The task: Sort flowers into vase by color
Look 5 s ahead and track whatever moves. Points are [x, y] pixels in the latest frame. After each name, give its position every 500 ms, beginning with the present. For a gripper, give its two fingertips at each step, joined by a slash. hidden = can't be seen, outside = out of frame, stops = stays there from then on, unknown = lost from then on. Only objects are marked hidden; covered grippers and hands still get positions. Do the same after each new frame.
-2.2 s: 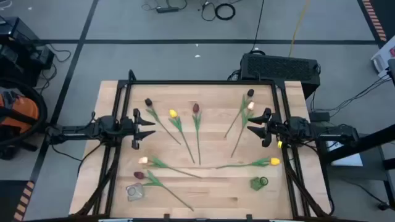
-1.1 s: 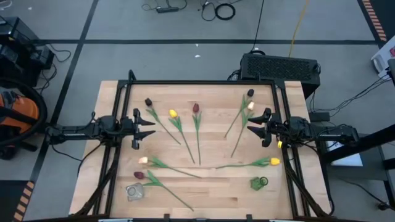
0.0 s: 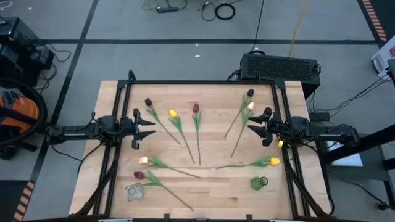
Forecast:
peach tulip: [244, 124] [244, 124] [244, 124] [244, 124] [244, 124] [244, 124] [244, 124] [243, 124] [243, 122] [242, 112] [243, 109]
robot's right gripper: [247, 126]/[248, 119] [247, 122]/[247, 118] [247, 100]/[251, 97] [243, 94]/[250, 93] [242, 101]/[249, 102] [242, 113]/[250, 115] [243, 121]/[250, 122] [244, 117]/[248, 119] [245, 117]/[245, 117] [242, 106]/[242, 106] [238, 106]/[238, 106]

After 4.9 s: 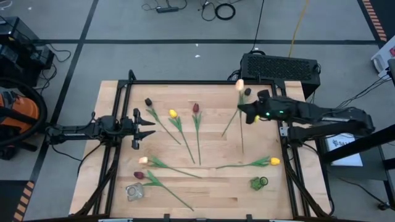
peach tulip: [241, 107] [250, 113] [262, 131] [275, 148] [275, 156] [275, 159] [275, 167] [273, 175] [271, 178] [268, 173] [267, 172]
robot's right gripper: [237, 105]/[237, 105] [247, 115]/[247, 115] [259, 133]/[259, 133] [272, 148]/[272, 148] [271, 156]/[271, 156] [273, 160]/[273, 160] [272, 168]/[272, 168] [270, 175]/[270, 175] [266, 177]/[266, 177] [265, 173]/[265, 173] [264, 175]/[264, 174]

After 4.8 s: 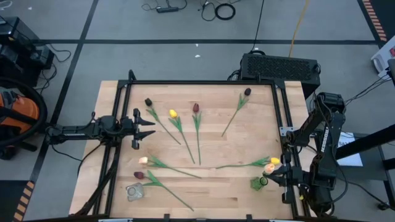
peach tulip: [267, 173] [267, 172] [265, 173] [257, 171] stops
robot's left gripper: [155, 125]/[155, 132] [155, 125]/[155, 132] [155, 125]/[155, 132] [155, 125]/[155, 132] [155, 125]/[155, 132] [155, 125]/[155, 132] [155, 125]/[155, 132] [155, 124]/[155, 131] [155, 123]/[155, 128] [153, 113]/[154, 116] [165, 105]/[168, 108]
robot's right gripper: [264, 174]/[264, 174] [264, 176]/[264, 172] [264, 180]/[263, 172] [268, 180]/[267, 172] [266, 157]/[266, 157] [261, 131]/[261, 131] [254, 115]/[254, 115] [236, 107]/[236, 107] [222, 103]/[222, 103] [245, 97]/[245, 97] [246, 102]/[246, 102]

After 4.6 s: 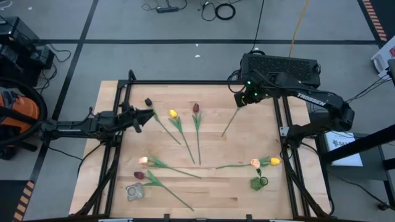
black tulip: [157, 118] [157, 118] [157, 118] [157, 118] [157, 118] [159, 119] [161, 114] [164, 109] [166, 103] [166, 104] [149, 128]
robot's left gripper: [153, 110]/[155, 113] [167, 105]/[171, 107] [165, 112]/[170, 110] [152, 116]/[158, 113] [151, 119]/[156, 116] [153, 120]/[158, 118] [152, 121]/[158, 119] [154, 121]/[155, 121] [163, 105]/[163, 105] [166, 108]/[166, 108] [151, 134]/[151, 134]
robot's right gripper: [245, 99]/[245, 99] [248, 100]/[248, 100] [255, 98]/[255, 98] [257, 100]/[257, 100] [258, 100]/[258, 100] [260, 101]/[260, 101] [260, 101]/[260, 101] [260, 101]/[260, 101] [260, 101]/[260, 101] [260, 101]/[260, 101] [259, 106]/[259, 106]

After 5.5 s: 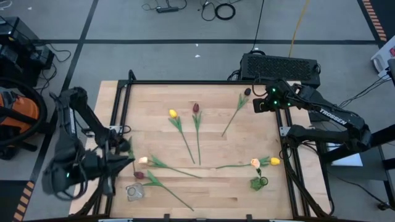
black tulip: [129, 152] [126, 155] [123, 159] [122, 162] [121, 161] [117, 135] [118, 134] [112, 136] [113, 139] [115, 142] [123, 146]
robot's left gripper: [133, 158]/[133, 158] [132, 177]/[132, 177] [129, 173]/[129, 173] [127, 167]/[127, 167] [126, 169]/[126, 169] [123, 139]/[123, 139] [124, 141]/[124, 141] [117, 143]/[117, 143] [114, 137]/[114, 137] [122, 148]/[122, 148] [143, 140]/[143, 140]
robot's right gripper: [257, 107]/[257, 107] [256, 109]/[256, 109] [253, 111]/[253, 111] [252, 109]/[252, 109] [252, 109]/[252, 109] [250, 108]/[250, 108] [248, 106]/[248, 106] stops

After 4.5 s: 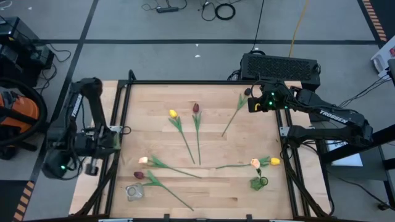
black tulip: [115, 142] [123, 146] [131, 150] [139, 154] [111, 152] [107, 162] [112, 174] [117, 176] [123, 182] [127, 183] [129, 185]
robot's left gripper: [122, 148]/[122, 148] [143, 140]/[143, 140] [148, 133]/[148, 133] [142, 155]/[142, 155] [119, 159]/[119, 159] [116, 171]/[116, 171] [120, 181]/[120, 181] [122, 182]/[122, 182] [128, 186]/[128, 186] [132, 186]/[131, 186] [133, 185]/[130, 188]

